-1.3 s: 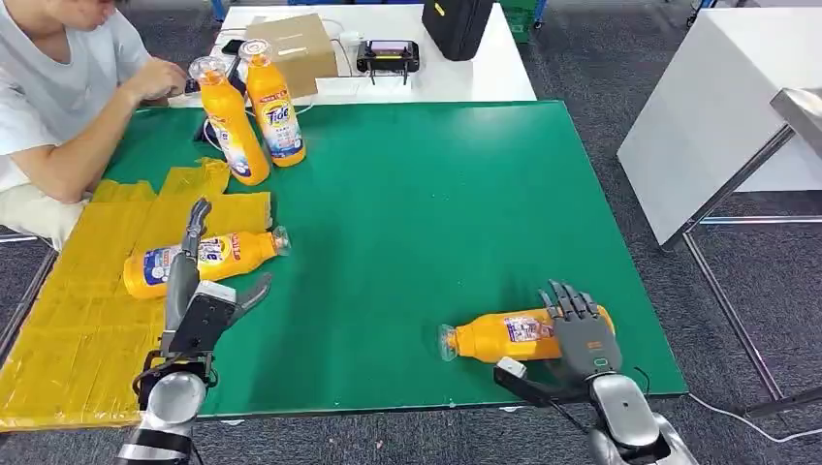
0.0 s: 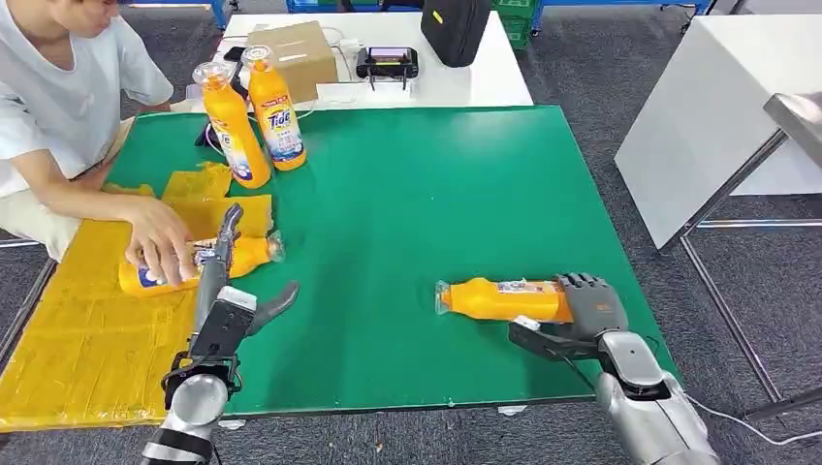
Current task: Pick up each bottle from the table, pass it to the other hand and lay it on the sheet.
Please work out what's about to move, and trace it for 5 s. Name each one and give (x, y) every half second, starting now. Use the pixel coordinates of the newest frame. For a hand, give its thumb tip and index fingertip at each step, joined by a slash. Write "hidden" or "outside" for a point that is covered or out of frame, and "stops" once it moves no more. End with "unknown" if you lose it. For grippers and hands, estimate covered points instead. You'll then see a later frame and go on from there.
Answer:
orange detergent bottle: (523, 301) (463, 289) (403, 278) (348, 270) (317, 279) (315, 281) (316, 283) (307, 272) (244, 233) (160, 254) (157, 282)
orange detergent bottle: (199, 262) (192, 213) (184, 164) (177, 125) (167, 128) (159, 130) stops
left robot hand: (294, 285)/(238, 207) (317, 296)/(265, 222) (340, 306)/(292, 237) (358, 317)/(318, 245) (357, 326)/(340, 232) (356, 323)/(345, 258) (357, 322)/(321, 266) (344, 306)/(284, 255) (275, 266)/(224, 216) (210, 270)/(175, 224) (220, 285)/(176, 244)
right robot hand: (516, 328)/(560, 276) (460, 328)/(499, 276) (404, 329)/(439, 276) (356, 333)/(384, 278) (339, 344)/(358, 288) (333, 345)/(356, 291) (330, 351)/(356, 293) (342, 364)/(374, 278) (409, 349)/(458, 233) (481, 327)/(573, 203) (481, 319)/(571, 195)
human hand on the left: (190, 244)/(191, 274) (188, 193)/(193, 216) (185, 141)/(195, 159) (176, 95)/(189, 107) (136, 71)/(149, 73) (121, 67)/(121, 43) (180, 84)/(191, 83) (184, 87)/(197, 85) stops

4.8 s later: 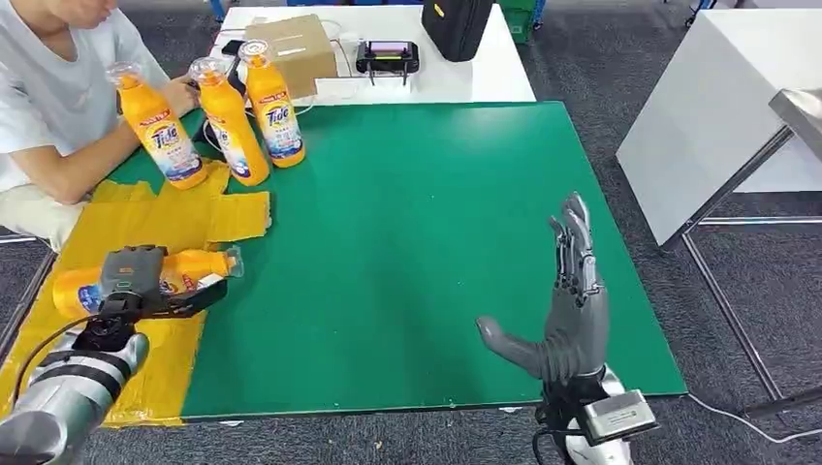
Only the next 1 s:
orange detergent bottle: (145, 281) (175, 283) (177, 312)
left robot hand: (212, 283)/(161, 249) (232, 289)/(200, 236) (234, 261)/(187, 197)
right robot hand: (482, 321)/(574, 195) (479, 316)/(565, 194) (474, 331)/(554, 216)

